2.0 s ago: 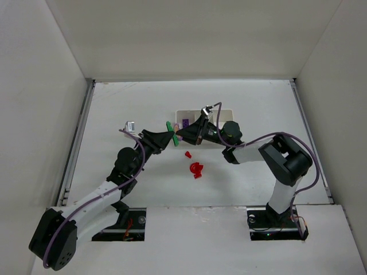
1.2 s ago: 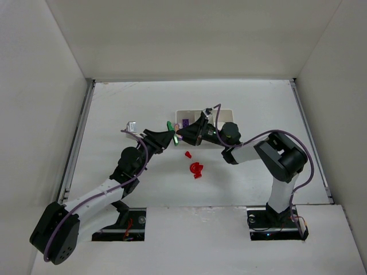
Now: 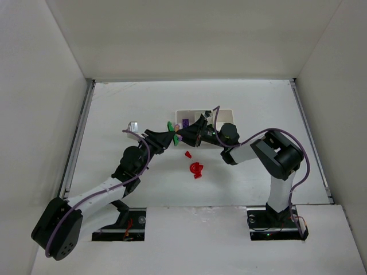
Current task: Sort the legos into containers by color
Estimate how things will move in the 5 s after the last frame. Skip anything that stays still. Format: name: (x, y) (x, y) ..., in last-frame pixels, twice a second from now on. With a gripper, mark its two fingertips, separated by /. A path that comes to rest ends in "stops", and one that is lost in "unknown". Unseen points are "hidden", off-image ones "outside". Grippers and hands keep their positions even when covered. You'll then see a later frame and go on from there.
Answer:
short green lego plate: (171, 128) (171, 130) (167, 129) (178, 129) (201, 118) (212, 120) (211, 121) hidden (209, 128) (209, 128) hidden
long green lego plate: (175, 137) (175, 139) (182, 134) (194, 133) (215, 127) (224, 130) (224, 132) (223, 132) (218, 133) (207, 129) (202, 127)
purple and orange lego piece: (178, 132) (179, 133) (186, 128) (198, 128) (221, 122) (230, 125) (230, 127) (229, 128) (223, 128) (212, 125) (207, 125)
robot's left gripper: (170, 134)/(174, 131) (170, 135)/(174, 134) (166, 135)/(169, 134) (176, 136)/(180, 135) (200, 123)/(206, 122) (208, 124)/(214, 124) (205, 125)/(212, 125) (198, 123)/(210, 123) (192, 134)/(201, 131) (198, 138)/(204, 134) (200, 134)/(204, 130)
robot's right gripper: (176, 133)/(176, 137) (178, 134)/(178, 138) (185, 128)/(184, 132) (197, 127)/(196, 129) (221, 123)/(223, 123) (227, 127)/(230, 128) (227, 129)/(229, 130) (227, 129)/(229, 130) (221, 129)/(223, 131) (210, 125)/(210, 128) (205, 123)/(205, 126)

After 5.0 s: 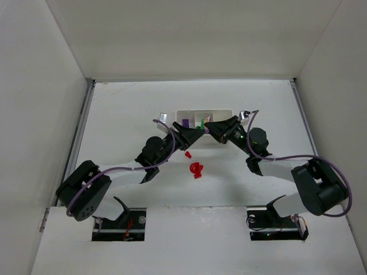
long green lego plate: (202, 127) (200, 127) (193, 128) (178, 126) (168, 128) (171, 128) (191, 122) (209, 118) (208, 126) (207, 127) hidden
purple and orange lego piece: (207, 125) (205, 125) (207, 124) (202, 120) (190, 118) (187, 120) (187, 121) hidden hidden hidden (188, 121)
robot's left gripper: (200, 134)/(204, 130) (201, 132)/(203, 130) (193, 132)/(195, 131) (178, 129)/(180, 127) (167, 134)/(171, 132) (166, 135)/(171, 133) (186, 129)/(191, 127) (204, 119)/(211, 119) (202, 124)/(213, 124) (185, 118)/(193, 117) (159, 143)/(166, 141)
robot's right gripper: (205, 123)/(205, 127) (203, 124)/(202, 127) (206, 124)/(205, 127) (198, 120)/(199, 122) (188, 119)/(192, 121) (183, 120)/(191, 124) (211, 122)/(212, 123) (227, 129)/(230, 131) (227, 130)/(235, 132) (206, 143)/(211, 143) (185, 154)/(195, 150)

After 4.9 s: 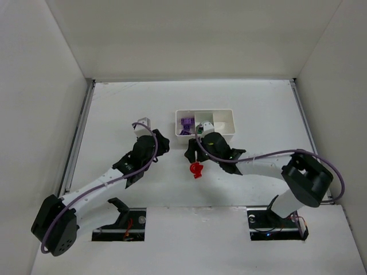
small red lego wedge: hidden hidden hidden (219, 119) (220, 132) hidden hidden (220, 131) hidden hidden (220, 131)
red lego arch: (194, 168) (194, 168) (194, 168) (194, 168) (194, 168) hidden hidden hidden hidden hidden (228, 132)
robot's left gripper: (160, 141)/(168, 139) (156, 145)/(164, 142) (156, 146)/(164, 143) (182, 160)/(191, 160) (187, 162)/(195, 164) (194, 163)/(201, 165) (197, 162)/(200, 163) (194, 158)/(197, 159) (210, 128)/(213, 128) (223, 120)/(227, 121) (216, 118)/(225, 120)
robot's right gripper: (185, 154)/(196, 150) (184, 155)/(191, 152) (184, 152)/(187, 151) (219, 119)/(221, 119) (219, 120)/(229, 122) (217, 123)/(228, 124) (219, 129)/(230, 131) (220, 129)/(231, 130) (232, 136)/(235, 137) (235, 140)/(243, 143) (225, 149)/(229, 150)

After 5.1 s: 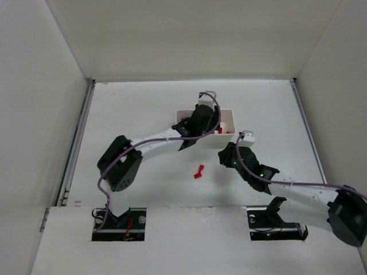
small red lego brick: (201, 168) hidden hidden (203, 154) hidden (222, 128) (222, 128) (222, 128) hidden (222, 132) (222, 132)
small red lego brick: (198, 175) (198, 175) (198, 175) (198, 175) hidden (198, 175) hidden (217, 123) hidden hidden (221, 126)
robot's left gripper: (211, 118)/(220, 119) (177, 144)/(185, 145) (179, 164)/(190, 167) (184, 172)/(197, 179) (189, 172)/(202, 178) (192, 172)/(203, 179) (197, 173)/(201, 175) (214, 126)/(218, 127) (220, 122)/(229, 124) (204, 114)/(226, 117) (147, 139)/(168, 134)
robot's right gripper: (218, 153)/(224, 153) (198, 165)/(208, 164) (197, 164)/(201, 164) (204, 144)/(206, 144) (223, 118)/(227, 119) (224, 114)/(234, 117) (228, 123)/(238, 125) (239, 135)/(243, 136) (246, 132)/(252, 135) (245, 131)/(254, 137) (247, 130)/(261, 139)

